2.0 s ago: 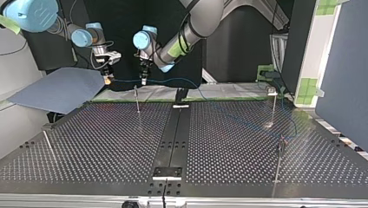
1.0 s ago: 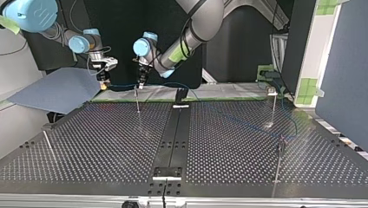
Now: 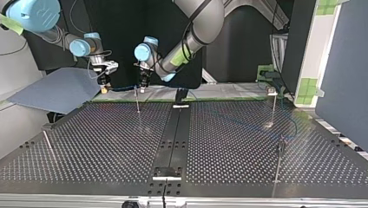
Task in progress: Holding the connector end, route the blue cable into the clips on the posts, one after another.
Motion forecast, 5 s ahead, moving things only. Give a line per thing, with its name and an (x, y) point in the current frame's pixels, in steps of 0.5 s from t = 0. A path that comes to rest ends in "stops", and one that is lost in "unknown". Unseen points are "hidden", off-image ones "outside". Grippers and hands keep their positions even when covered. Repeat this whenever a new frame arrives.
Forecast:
robot's left gripper: (141, 90) (145, 94) (147, 100) (145, 98) (147, 91) (146, 95) (146, 103) (148, 104) (147, 103) (149, 101) (143, 102)
robot's right gripper: (107, 89) (106, 92) (105, 95) (107, 97) (110, 96) (109, 98) (108, 102) stops

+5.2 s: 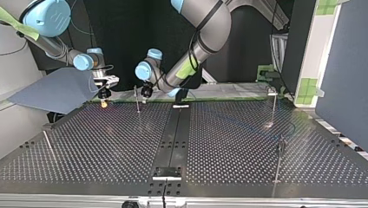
robot's left gripper: (145, 98) (148, 93) (141, 88) (142, 80) (139, 83) (140, 83) (140, 81) (136, 83) (139, 91) (147, 94) (149, 93)

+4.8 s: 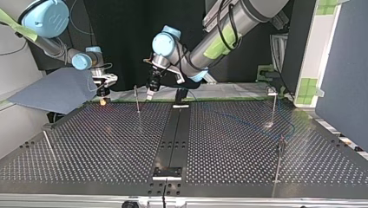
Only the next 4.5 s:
robot's left gripper: (148, 94) (151, 89) (156, 87) (163, 78) (172, 69) (179, 57) stops
robot's right gripper: (106, 101) (106, 100) (107, 100) (101, 102) (93, 107) stops

